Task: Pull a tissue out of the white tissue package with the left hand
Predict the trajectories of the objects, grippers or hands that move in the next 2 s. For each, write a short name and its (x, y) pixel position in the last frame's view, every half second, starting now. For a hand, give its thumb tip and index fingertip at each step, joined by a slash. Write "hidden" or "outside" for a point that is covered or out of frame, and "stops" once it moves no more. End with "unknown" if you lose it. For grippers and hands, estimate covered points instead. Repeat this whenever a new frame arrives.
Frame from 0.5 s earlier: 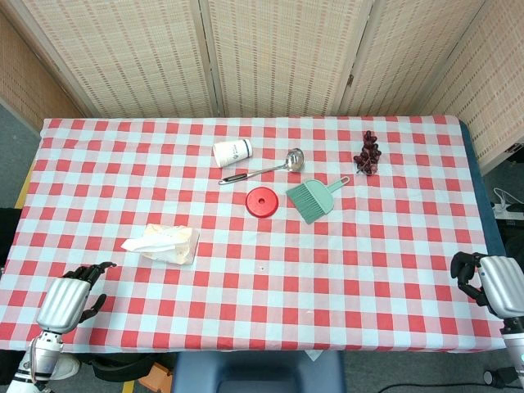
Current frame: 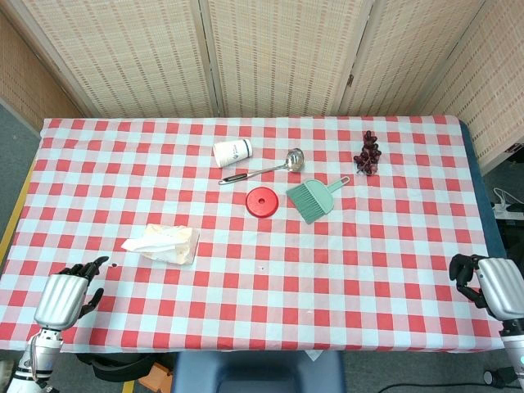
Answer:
white tissue: (153, 243) (153, 243) (156, 243) (165, 233) (176, 211)
left robot hand: (102, 290)/(106, 259) (133, 270)/(140, 238) (151, 256)/(156, 234) (157, 235)/(158, 226) (165, 203)/(167, 194)

